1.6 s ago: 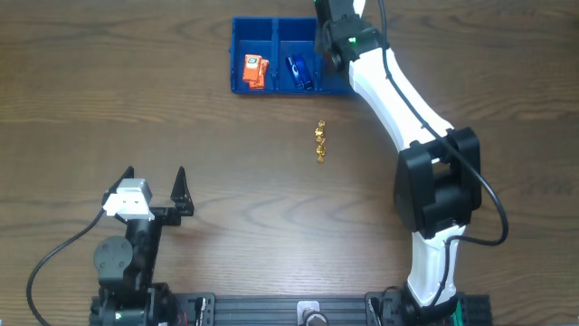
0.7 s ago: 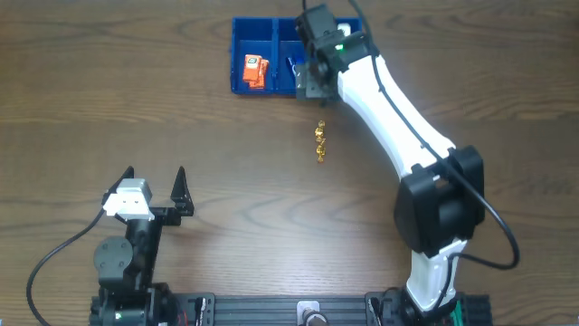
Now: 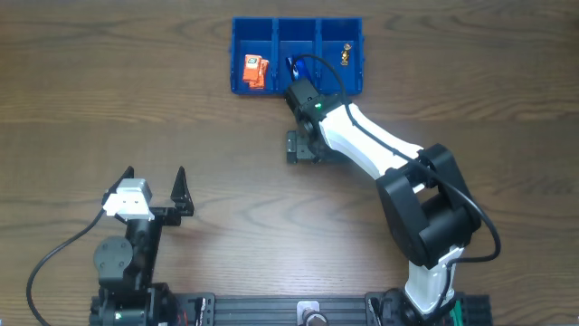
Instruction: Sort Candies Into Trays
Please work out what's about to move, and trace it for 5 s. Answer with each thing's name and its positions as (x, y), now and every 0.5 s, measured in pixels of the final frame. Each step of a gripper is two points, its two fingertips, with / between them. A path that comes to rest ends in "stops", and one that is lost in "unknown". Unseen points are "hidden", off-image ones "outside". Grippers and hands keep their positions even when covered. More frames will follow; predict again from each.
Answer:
gold wrapped candy: hidden hidden (320, 151) (320, 151) hidden hidden hidden hidden hidden (331, 77) (331, 77)
right gripper: (295, 149)/(338, 149) (302, 148)/(335, 148) (313, 148)/(328, 148) (316, 148)/(325, 148) (322, 129)/(331, 129) (318, 115)/(339, 115) (313, 101)/(346, 101) (308, 99)/(349, 99) (302, 117)/(342, 117) (299, 131)/(337, 131) (315, 131)/(324, 131)

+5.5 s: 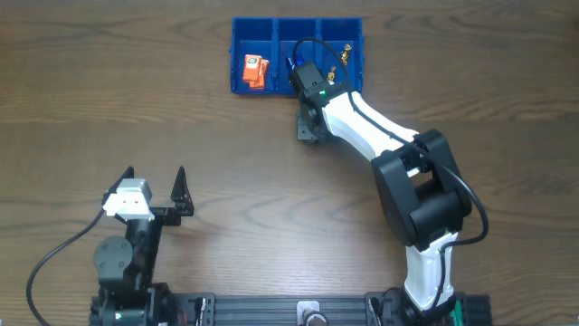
right gripper: (315, 131)/(324, 131) (324, 111)/(333, 111) (334, 92)/(343, 92) (340, 77)/(349, 77) (340, 72)/(349, 72) (335, 73)/(355, 73) (350, 72)/(395, 72) (417, 99)/(472, 100) (402, 158)/(456, 159) (393, 165)/(446, 163) (391, 166)/(443, 165)

